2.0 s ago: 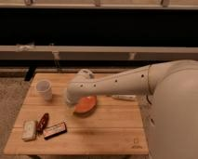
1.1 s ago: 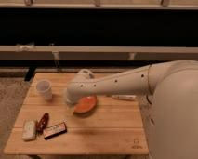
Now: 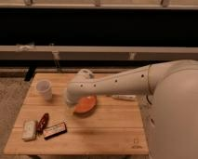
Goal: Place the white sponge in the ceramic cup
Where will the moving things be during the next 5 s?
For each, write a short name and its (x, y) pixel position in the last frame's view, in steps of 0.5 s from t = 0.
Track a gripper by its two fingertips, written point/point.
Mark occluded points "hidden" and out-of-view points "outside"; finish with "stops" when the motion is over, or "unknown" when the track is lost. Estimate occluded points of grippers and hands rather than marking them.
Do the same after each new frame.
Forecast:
white sponge: (30, 131) (30, 131) (30, 131) (30, 131) (30, 131) (30, 131) (30, 131) (30, 131) (30, 133) (28, 130) (27, 118)
dark red pocket knife: (43, 123) (43, 123) (43, 123) (43, 123) (43, 123) (43, 123) (46, 124) (49, 127) stops
robot's right gripper: (67, 116)/(62, 95) (59, 116)/(49, 96) (44, 122)/(29, 108) (35, 129)/(16, 119) (34, 129)/(14, 121) (35, 127)/(15, 120) (37, 127)/(18, 120) (40, 129)/(23, 122) (34, 129)/(27, 126) (30, 125)/(29, 125) (29, 118)/(28, 117)

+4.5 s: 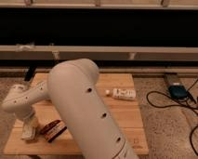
white sponge: (28, 130) (27, 118) (26, 105) (26, 93) (27, 91) (28, 91) (33, 85) (37, 80) (41, 80) (42, 80) (43, 81)
robot's right gripper: (30, 125)/(29, 125) (29, 118)/(28, 117) (28, 102)/(27, 101) (30, 88)/(29, 87) (30, 87)/(29, 86) (30, 87)/(29, 86) (37, 80)/(36, 79) (42, 74)/(40, 73) (43, 74)/(42, 73) (44, 75)/(42, 73) (50, 77)/(37, 70)

